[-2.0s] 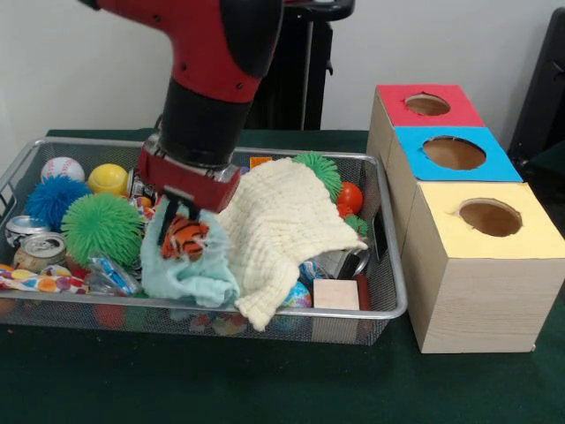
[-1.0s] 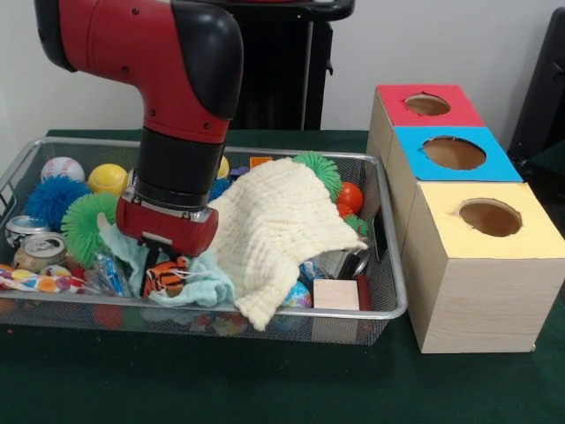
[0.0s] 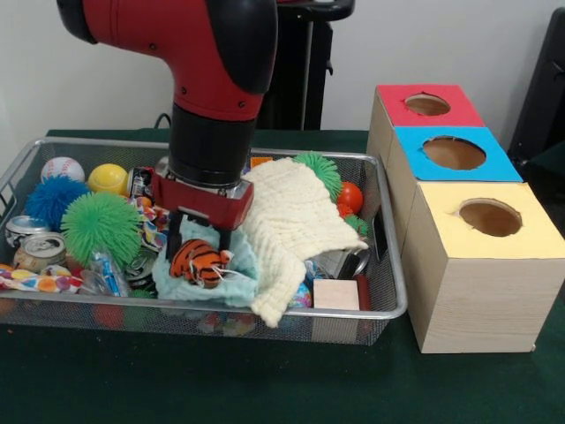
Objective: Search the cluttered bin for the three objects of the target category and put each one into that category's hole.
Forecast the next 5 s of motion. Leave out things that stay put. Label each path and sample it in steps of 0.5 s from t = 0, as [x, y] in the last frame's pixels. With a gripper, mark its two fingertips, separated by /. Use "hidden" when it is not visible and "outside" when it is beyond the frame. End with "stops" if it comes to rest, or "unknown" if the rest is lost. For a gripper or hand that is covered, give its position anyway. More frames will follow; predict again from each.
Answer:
orange plush tiger: [200, 263] [211, 277] [193, 337] [154, 361] [162, 361] [165, 364] [165, 364] [165, 364] [165, 364] [162, 365] [157, 359]
mint green cloth: [207, 267] [205, 267] [201, 274] [193, 272] [198, 269] [191, 264] [192, 265] [192, 265] [190, 264] [189, 262] [185, 260]
gripper: [205, 275]/[172, 264] [226, 274]/[191, 264] [225, 310]/[187, 302] [211, 318]/[211, 318] [231, 317]/[231, 317] [258, 318]/[218, 308] [223, 343]/[176, 330] [199, 362]/[155, 349] [191, 379]/[153, 367] [190, 384]/[152, 372] [186, 360]/[151, 347]

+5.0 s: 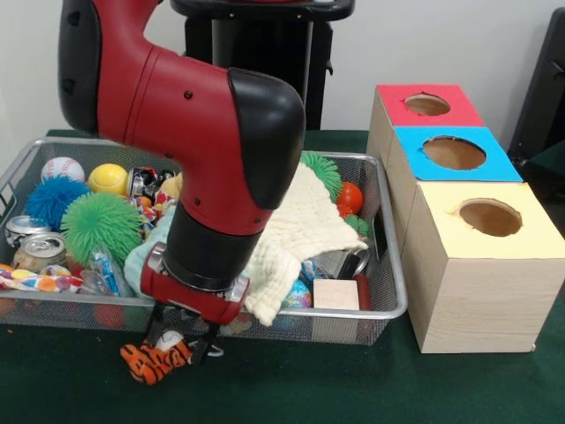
orange plush tiger: [157, 359] [160, 361] [159, 371] [161, 377] [156, 371] [170, 339] [205, 238] [260, 150] [313, 129] [356, 124] [380, 93]
gripper: [186, 360]/[151, 347] [178, 356]/[143, 342] [176, 380]/[140, 366] [158, 378]/[153, 376] [156, 367]/[151, 365] [154, 350]/[147, 347] [188, 252]/[181, 249] [266, 136]/[261, 134] [313, 135]/[309, 133] [358, 125]/[354, 124] [374, 91]/[370, 89]

